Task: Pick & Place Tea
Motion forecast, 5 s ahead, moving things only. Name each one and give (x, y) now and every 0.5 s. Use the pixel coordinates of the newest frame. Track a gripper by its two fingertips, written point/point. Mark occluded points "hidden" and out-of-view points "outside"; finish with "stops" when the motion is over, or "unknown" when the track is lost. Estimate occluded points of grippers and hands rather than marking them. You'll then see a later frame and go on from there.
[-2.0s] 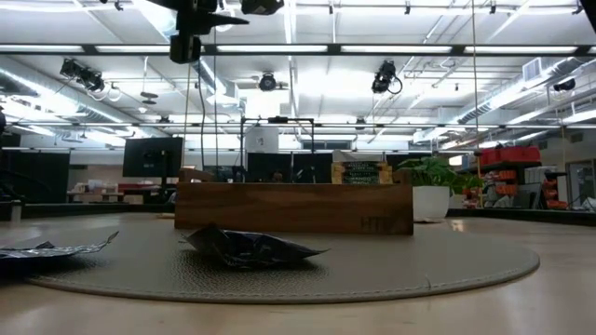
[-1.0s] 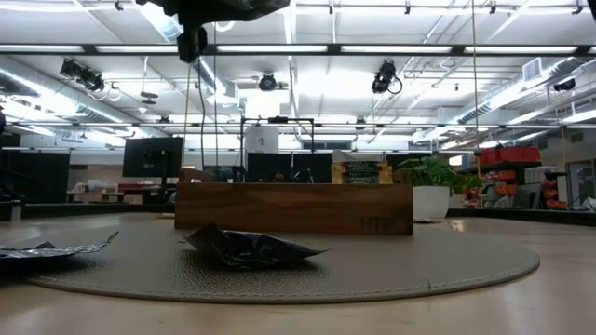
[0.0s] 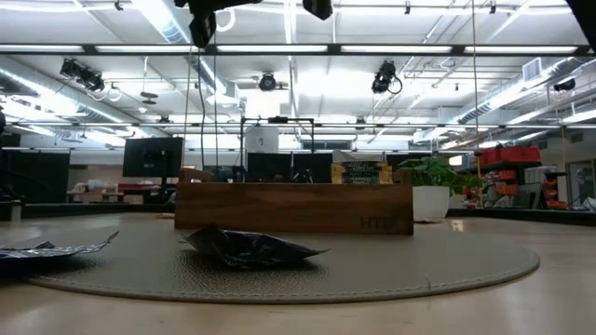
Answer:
dark tea packet: hidden hidden hidden hidden (287, 121) (290, 157) (292, 178) (293, 183) (293, 189) stops
robot's left gripper: outside (256, 0)/outside (236, 38)/(237, 6) (215, 19)/outside (213, 17)/outside (213, 17)/outside (213, 17)/outside (213, 17)/outside (193, 22)/outside (192, 20)/outside (170, 33)/outside
robot's right gripper: outside outside outside (280, 24)/(280, 24) (285, 105)/(285, 105) (292, 153)/(292, 153) (290, 162)/(291, 163) (293, 156)/(296, 158) (272, 70)/(275, 92) (287, 12)/(285, 53) (332, 32)/(327, 66)

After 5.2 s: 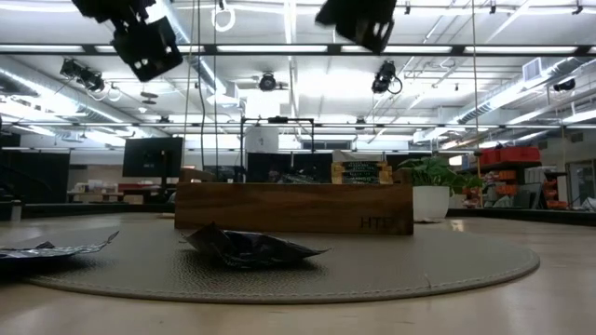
dark tea packet: (39, 255) (39, 255) (39, 255) (40, 256) (42, 258) (42, 253) (114, 203) (238, 130) (287, 146) (289, 181) (291, 188)
robot's left gripper: (162, 58)/(132, 6) (172, 84)/(124, 38) (167, 159)/(102, 122) (148, 210)/(50, 187) (144, 254)/(53, 253) (136, 252)/(134, 252) (180, 153)/(179, 153) (275, 82)/(275, 82) (308, 124)/(308, 124) (307, 164)/(307, 164) (313, 162)/(312, 162)
robot's right gripper: outside/(325, 20) outside outside outside outside outside outside outside outside outside outside

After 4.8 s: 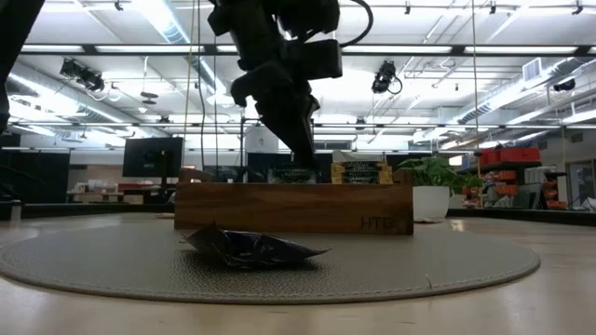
dark tea packet: (253, 248) (253, 248) (253, 248) (253, 248) (253, 248) (253, 248) (253, 248) (255, 248) (259, 248) (286, 245) (338, 205)
robot's left gripper: (311, 162)/(311, 162) (309, 163)/(308, 162) (308, 79)/(304, 52) (264, 64)/(266, 21) (197, 178)/(212, 143) (177, 192)/(214, 153) (147, 206)/(196, 170) (152, 248)/(204, 218) (182, 245)/(230, 215) (229, 223)/(231, 221) (292, 169)/(292, 169)
robot's right gripper: outside outside outside outside outside outside outside outside outside outside/(420, 1) outside

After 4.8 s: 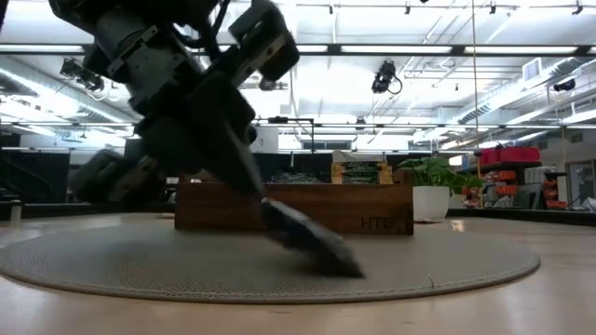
dark tea packet: (310, 238) (380, 156) (451, 53) (441, 37) (443, 17) (441, 18) (422, 28) (399, 40) (372, 50) (344, 59) (309, 112)
robot's left gripper: (260, 197)/(260, 197) (328, 128)/(329, 128) (406, 34)/(407, 34) (400, 23)/(400, 23) (403, 11)/(403, 11) (401, 13)/(401, 13) (397, 17)/(404, 6) (337, 54)/(352, 37) outside outside outside
robot's right gripper: outside/(422, 1) outside outside outside outside/(426, 20) outside/(437, 11) (433, 11)/(433, 12) (406, 18)/(406, 18) (392, 33)/(392, 33) (356, 38)/(356, 38) (317, 90)/(317, 90)

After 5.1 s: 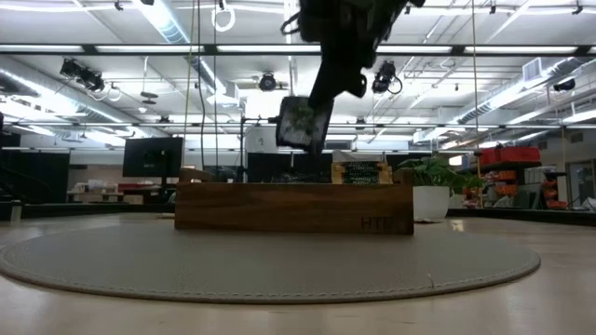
dark tea packet: (304, 124) (303, 154) (298, 177) (293, 178) (295, 180) (294, 180) (294, 180) (293, 180) stops
round grey placemat: (268, 261) (268, 261) (268, 261) (268, 261) (268, 261) (268, 261) (268, 261) (267, 263) (265, 267) (263, 271) (263, 273)
robot's left gripper: outside outside outside outside outside outside (192, 8)/(193, 4) stops
robot's right gripper: (313, 102)/(313, 102) (309, 139)/(309, 139) (304, 159)/(304, 159) (301, 157)/(302, 159) (301, 123)/(302, 138) (296, 116)/(301, 135) (303, 164)/(313, 184) (300, 186)/(314, 203) (298, 205)/(314, 220) (294, 204)/(310, 220) (290, 197)/(306, 213)

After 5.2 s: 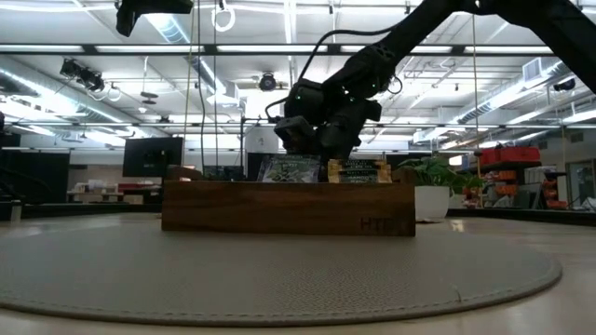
dark tea packet: hidden hidden hidden hidden hidden hidden (281, 173) (283, 132) (282, 100) (281, 107) (283, 139)
robot's right gripper: (291, 202)/(307, 217) (290, 203)/(306, 217) (286, 203)/(301, 216) (287, 209)/(301, 220) (295, 216)/(297, 218) (292, 198)/(292, 198) (294, 158)/(294, 158) (300, 114)/(300, 114) (295, 63)/(295, 63) (288, 76)/(288, 76) (281, 111)/(281, 111)

